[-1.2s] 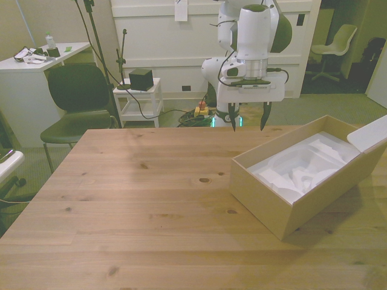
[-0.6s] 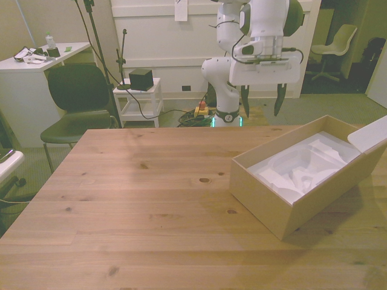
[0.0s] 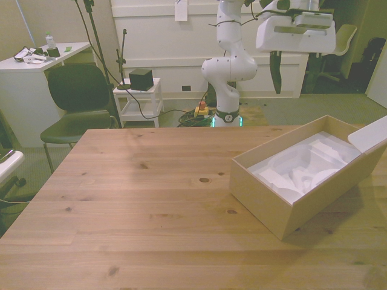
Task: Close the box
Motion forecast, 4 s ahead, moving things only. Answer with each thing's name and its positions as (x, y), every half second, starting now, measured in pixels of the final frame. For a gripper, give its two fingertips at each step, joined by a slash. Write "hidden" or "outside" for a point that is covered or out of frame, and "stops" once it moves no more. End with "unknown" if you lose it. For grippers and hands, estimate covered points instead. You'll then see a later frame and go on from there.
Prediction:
brown cardboard box lid: (369, 149) (369, 149) (369, 149) (369, 149) (369, 149) (372, 155) (354, 139) (334, 135) (318, 146)
gripper: (279, 91)/(307, 91) (317, 76)/(344, 79) (365, 65)/outside outside outside outside (370, 85)/outside (323, 85)/(351, 83) (324, 84)/(350, 81)

